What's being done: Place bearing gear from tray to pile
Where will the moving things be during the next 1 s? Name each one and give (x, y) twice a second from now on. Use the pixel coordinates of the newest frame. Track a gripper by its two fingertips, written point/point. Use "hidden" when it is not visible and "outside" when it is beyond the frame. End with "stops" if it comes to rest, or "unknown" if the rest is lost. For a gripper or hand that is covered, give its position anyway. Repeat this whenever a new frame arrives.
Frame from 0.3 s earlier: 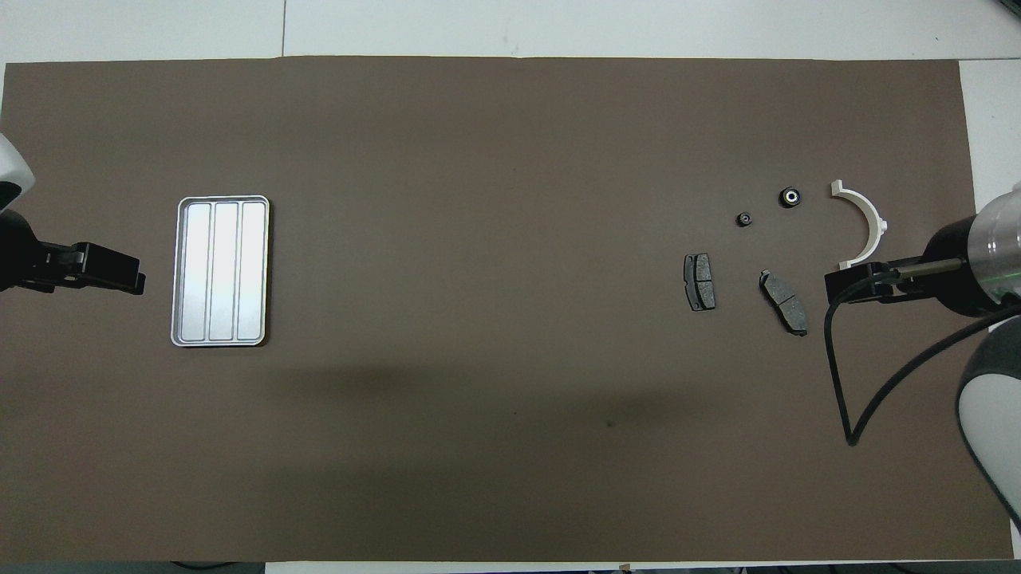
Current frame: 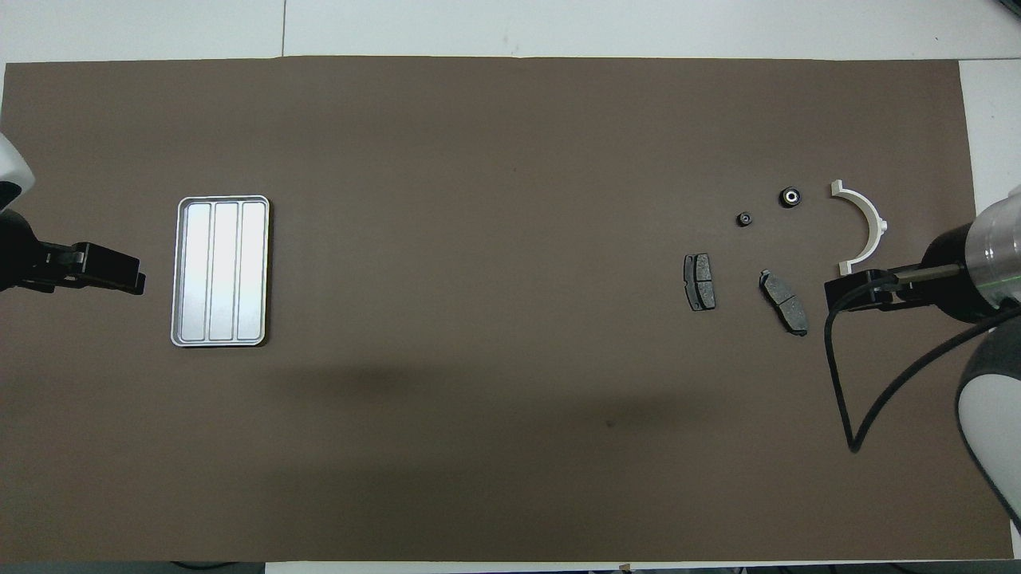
robot's right gripper: (924, 295)/(834, 302) (924, 284)/(835, 290) (923, 259)/(834, 266)

